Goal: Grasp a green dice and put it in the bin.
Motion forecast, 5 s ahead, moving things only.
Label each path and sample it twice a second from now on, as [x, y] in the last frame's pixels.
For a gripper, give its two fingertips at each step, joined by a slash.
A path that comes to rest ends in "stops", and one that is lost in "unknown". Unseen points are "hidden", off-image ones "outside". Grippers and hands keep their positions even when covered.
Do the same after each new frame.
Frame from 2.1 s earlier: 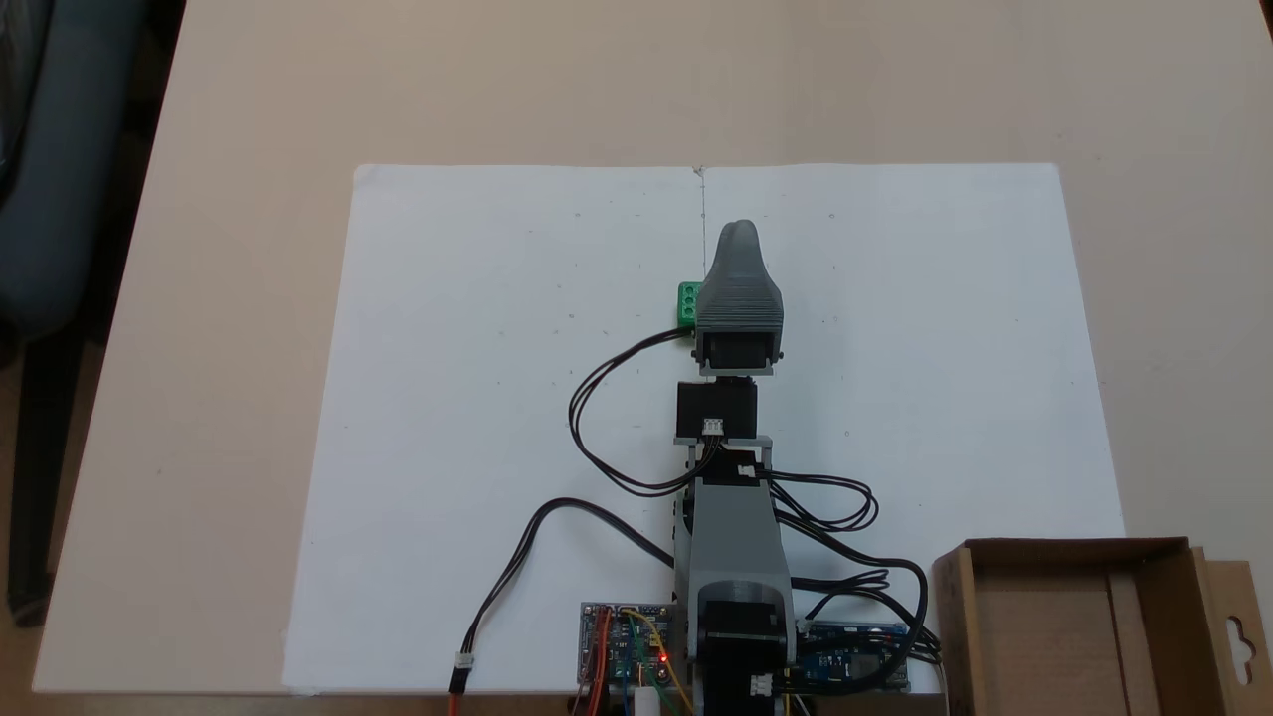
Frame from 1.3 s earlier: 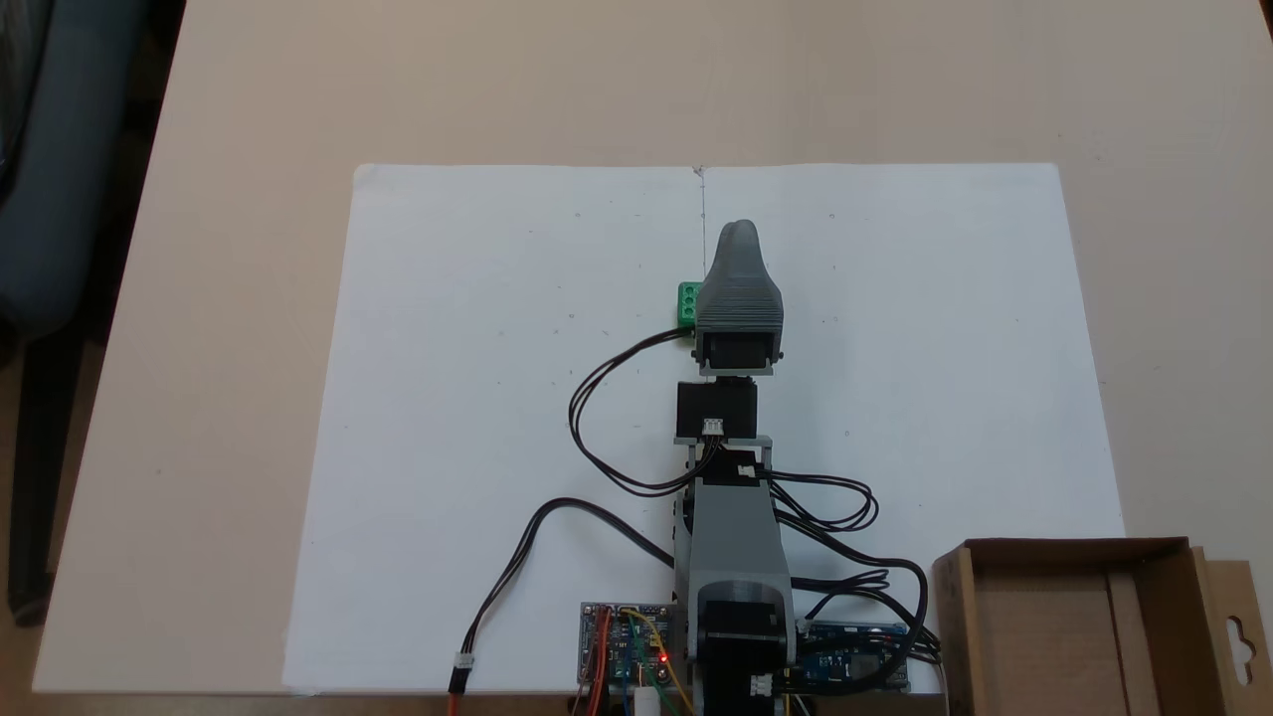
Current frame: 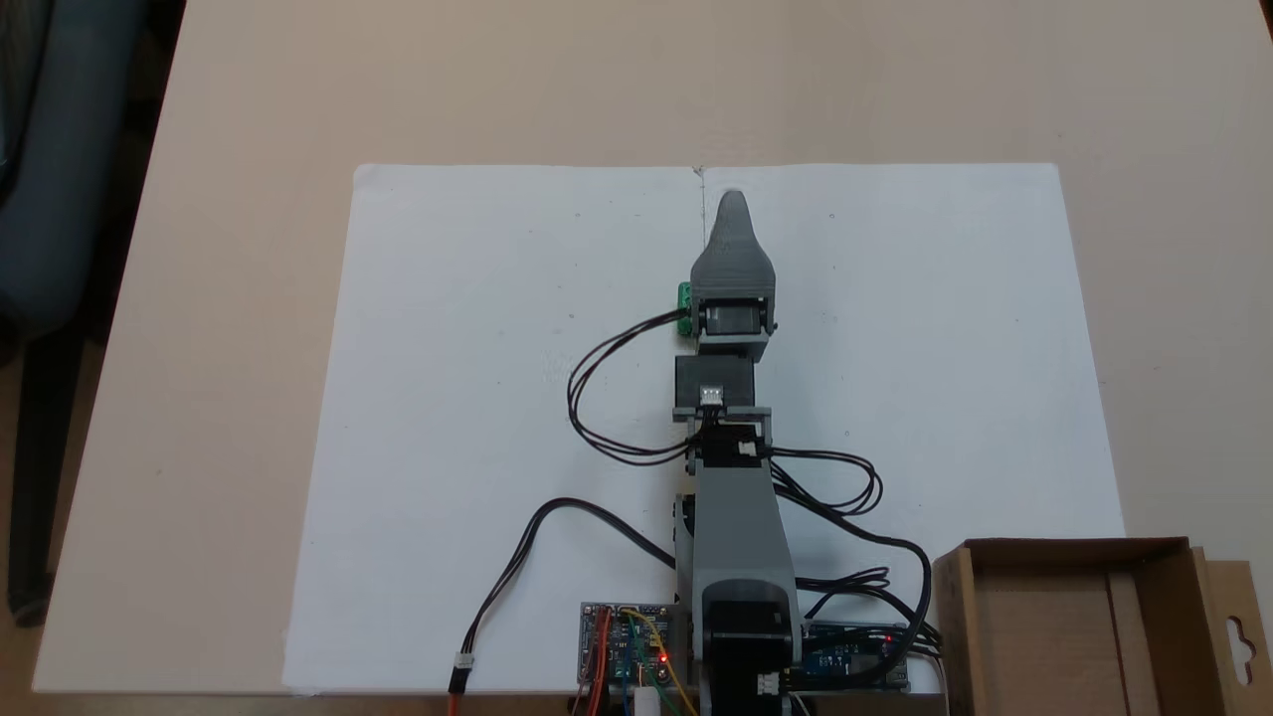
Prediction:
gripper: [736, 197]/[727, 206] [739, 153]/[730, 189] [747, 99]/[737, 155] [748, 88]/[738, 152] [746, 102]/[737, 171] [752, 96]/[741, 176] [759, 177]/[748, 259] [731, 162]/[727, 246] [728, 169]/[716, 247] [699, 164]/[690, 239] [694, 169]/[686, 242]

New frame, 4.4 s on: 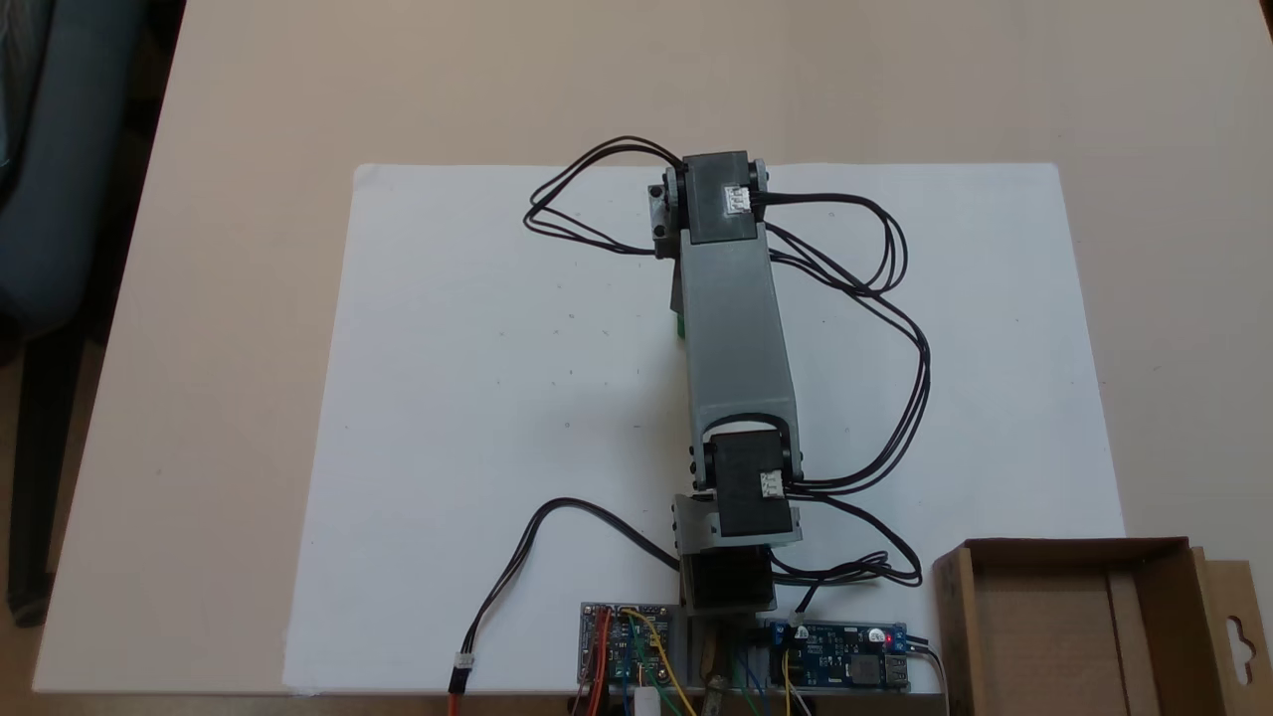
gripper: [700, 161]/[691, 237] [695, 177]/[687, 249] [695, 173]/[687, 244] [700, 183]/[692, 253] [692, 206]/[686, 273] [704, 210]/[695, 274] [704, 226]/[696, 286] [701, 245]/[695, 286] [700, 250]/[695, 281] [722, 179]/[716, 215] [806, 147]/[794, 185]

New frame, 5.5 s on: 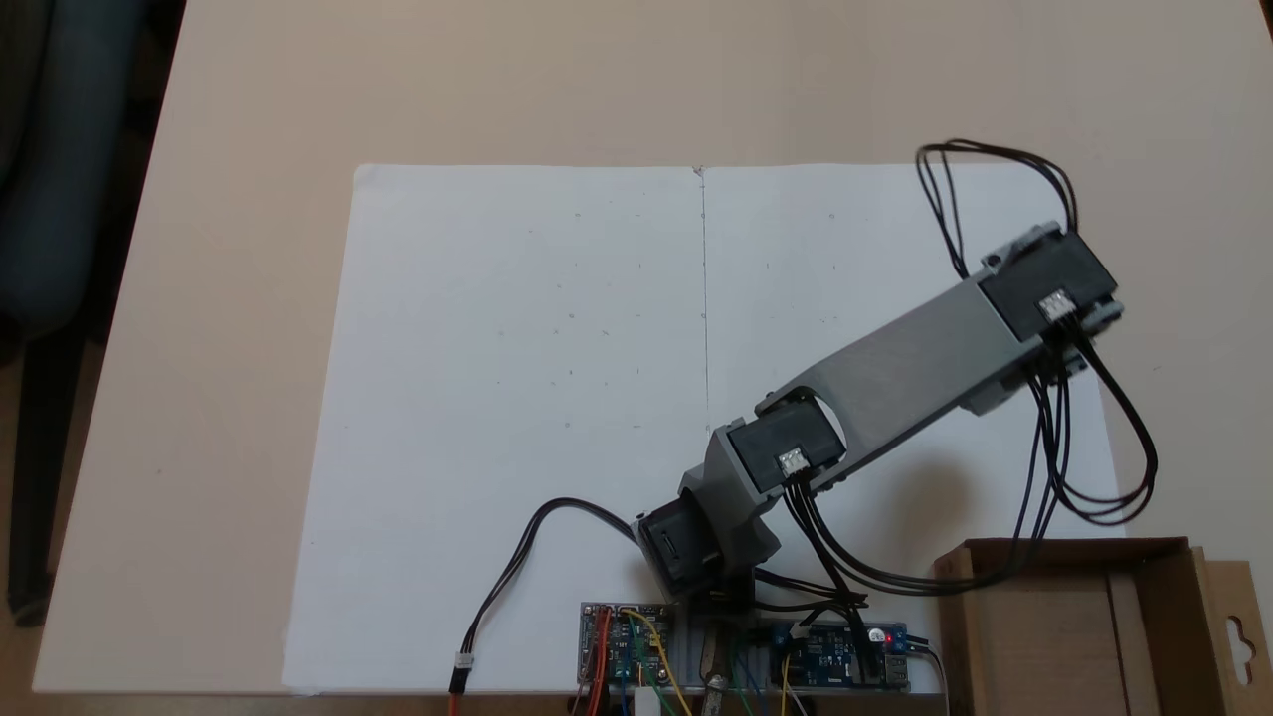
gripper: [1074, 316]/[1036, 339] [1244, 518]/[1190, 523] [1242, 647]/[1189, 645] outside/[1189, 646] outside/[1212, 379] [937, 8]/[897, 91] [776, 52]/[760, 131] [734, 137]/[724, 203] [748, 199]/[737, 253] [739, 237]/[729, 277] [749, 232]/[737, 243]

